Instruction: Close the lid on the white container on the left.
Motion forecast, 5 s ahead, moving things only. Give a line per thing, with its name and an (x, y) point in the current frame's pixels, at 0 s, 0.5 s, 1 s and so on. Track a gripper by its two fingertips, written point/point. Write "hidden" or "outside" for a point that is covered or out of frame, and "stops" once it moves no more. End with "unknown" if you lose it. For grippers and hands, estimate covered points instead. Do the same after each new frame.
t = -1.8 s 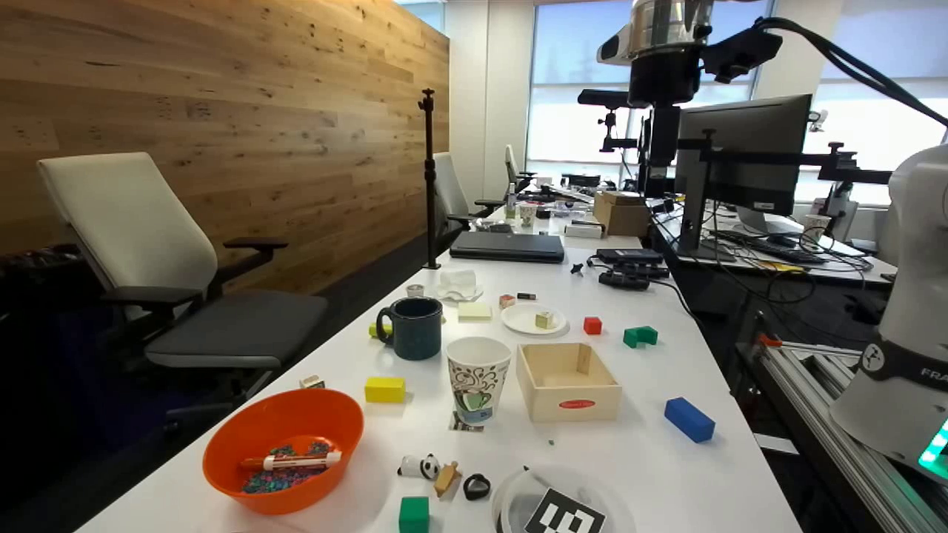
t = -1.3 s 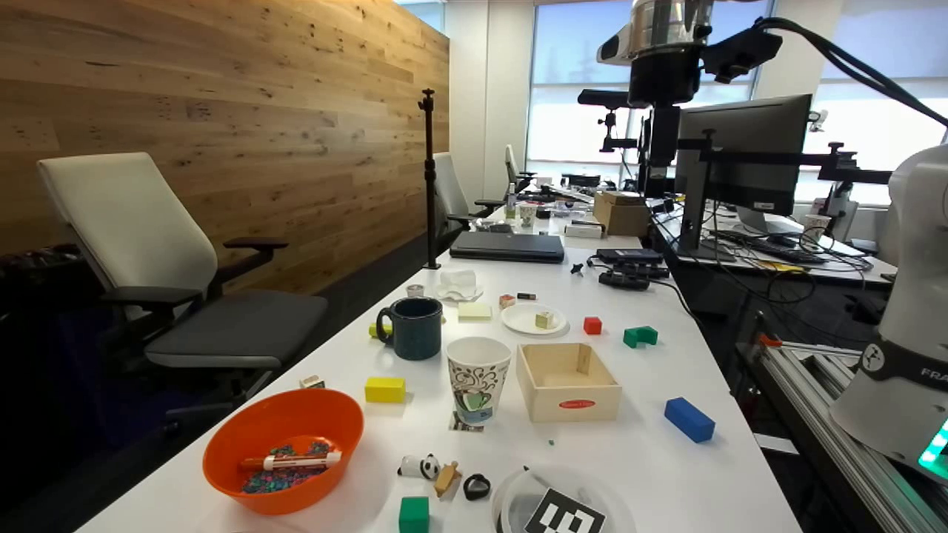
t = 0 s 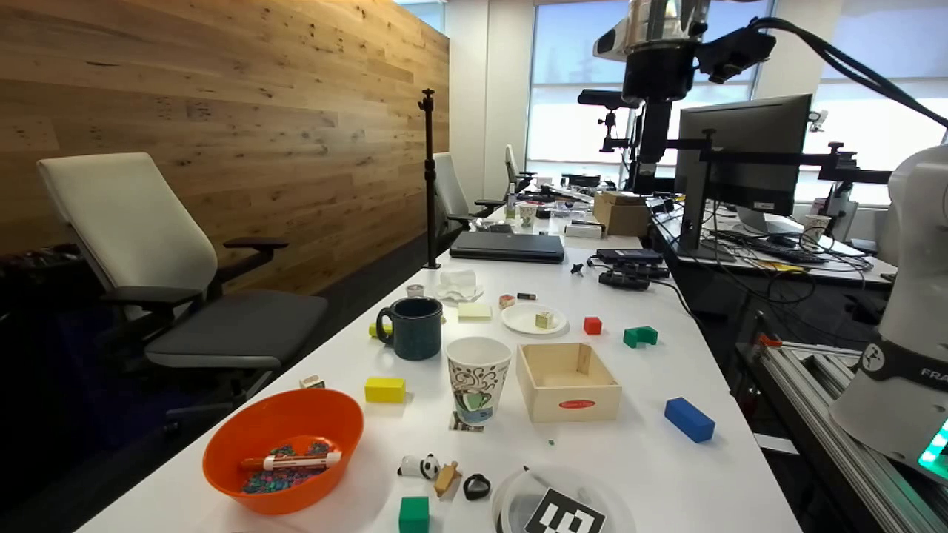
gripper: (634, 188)/(639, 195) (591, 196)/(596, 188) (545, 209)/(551, 175) (514, 261)/(512, 230) (464, 330)/(452, 318) (440, 357)/(413, 353) (440, 423)/(402, 421) (407, 438)/(373, 430) (370, 501)/(333, 497) outside (316, 530)/(270, 527)

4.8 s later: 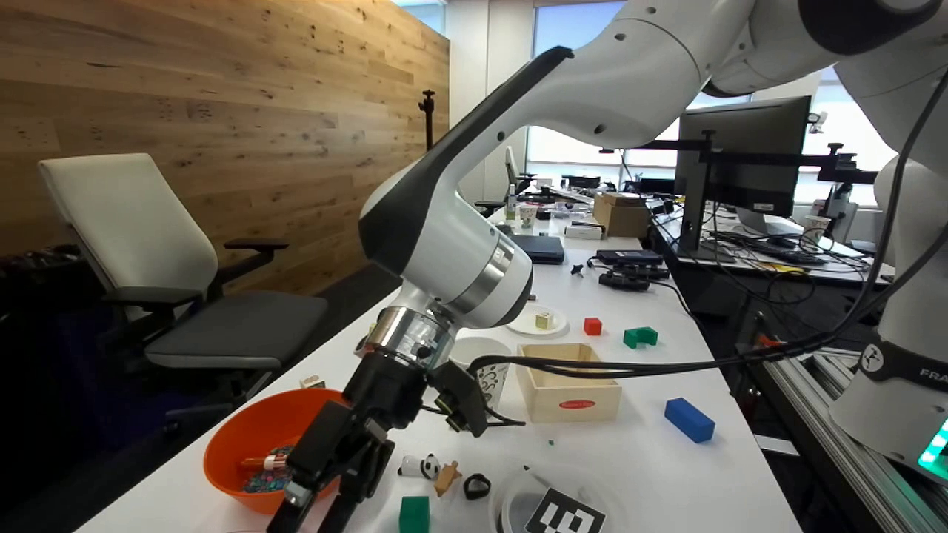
white container with clear lid: hidden hidden hidden hidden hidden hidden (251, 526) (257, 522) (264, 515) (291, 508) (311, 502)
gripper: outside outside outside outside outside outside outside (284, 529)/(281, 529) (294, 495)/(291, 496) (316, 474)/(314, 476) (334, 461)/(332, 464)

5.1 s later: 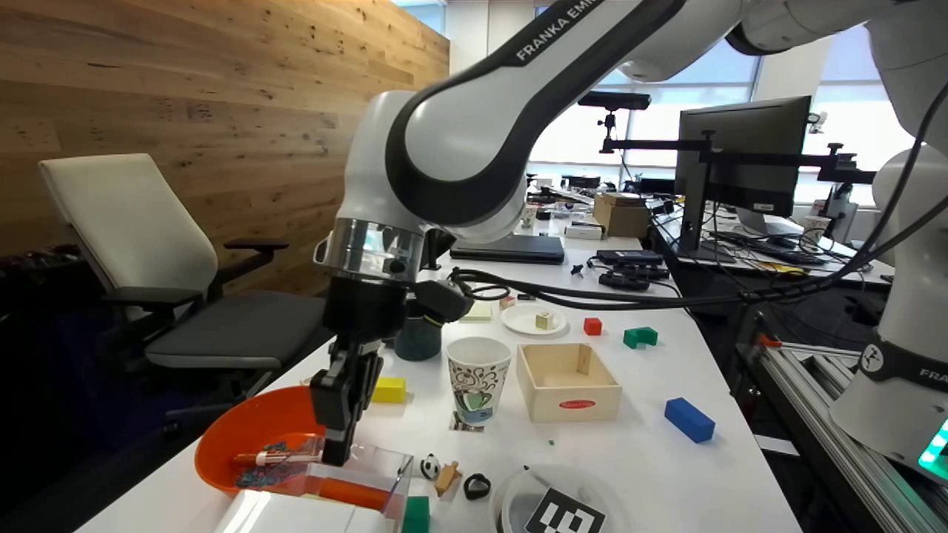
white container with clear lid: (315, 500) (348, 495) (366, 493) stops
gripper: (338, 458)/(336, 460) (359, 452)/(358, 455) (369, 449)/(368, 452) (368, 451)/(367, 455) (355, 434)/(352, 443) (342, 411)/(335, 421) (315, 364)/(277, 365) (367, 291)/(335, 288) (457, 256)/(451, 267) (488, 236)/(486, 250) (488, 238)/(486, 252)

